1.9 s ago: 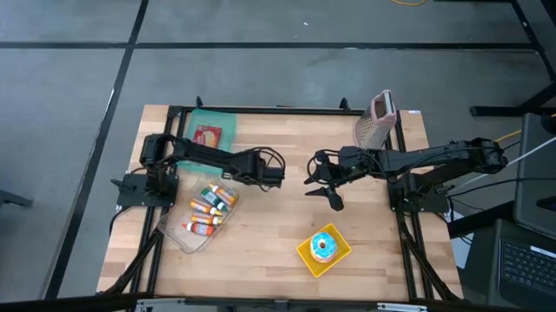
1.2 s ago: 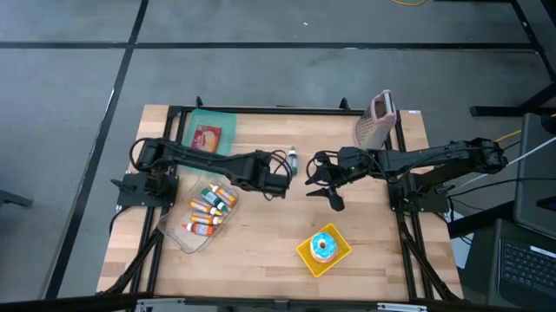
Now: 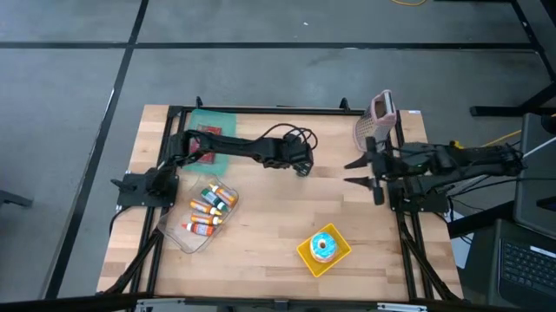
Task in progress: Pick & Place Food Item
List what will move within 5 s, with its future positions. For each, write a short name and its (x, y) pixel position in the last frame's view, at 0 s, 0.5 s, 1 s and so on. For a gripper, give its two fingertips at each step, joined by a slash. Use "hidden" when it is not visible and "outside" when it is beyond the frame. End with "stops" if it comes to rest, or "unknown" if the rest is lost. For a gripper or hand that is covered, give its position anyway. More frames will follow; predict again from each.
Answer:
robot's left gripper: (289, 154)/(299, 159) (299, 160)/(310, 165) (299, 166)/(309, 170) (300, 169)/(304, 172) (285, 168)/(289, 171) (259, 190)/(264, 194) (221, 225)/(226, 228) (198, 224)/(203, 226) (195, 212)/(200, 214) (198, 208)/(209, 211) (237, 196)/(247, 206)

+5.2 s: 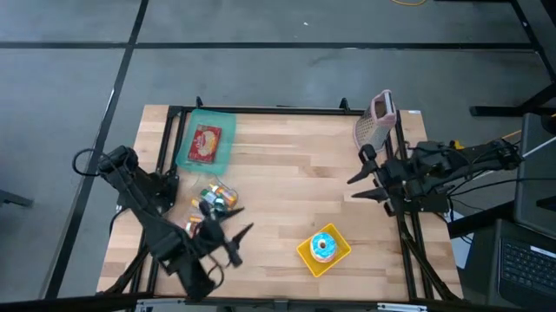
robot's left gripper: (244, 208)/(253, 221) (239, 248)/(245, 267) (234, 284)/(233, 306) outside (199, 299)/outside (194, 255)/(182, 268) (198, 239)/(189, 252) (203, 230)/(196, 243) (199, 239)/(189, 251) (202, 239)/(193, 250) (204, 233)/(194, 243)
robot's right gripper: (350, 196)/(345, 184) (368, 222)/(358, 211) (345, 248)/(336, 238) (369, 283)/(357, 271) (382, 250)/(373, 237) (387, 228)/(379, 217) (392, 235)/(382, 226) (400, 250)/(389, 243) stops

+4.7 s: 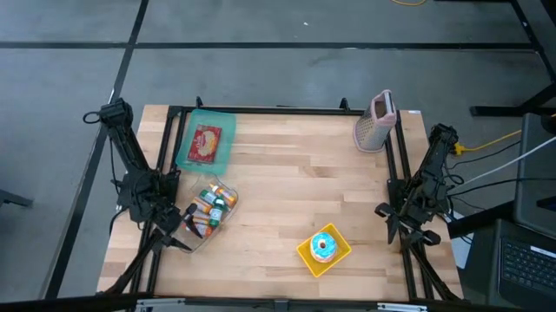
robot's left gripper: (201, 240)/(192, 251) (210, 214)/(201, 225) (207, 167)/(201, 176) (208, 167)/(202, 176) (208, 167)/(203, 176) (209, 168)/(203, 177) (217, 190)/(212, 204) stops

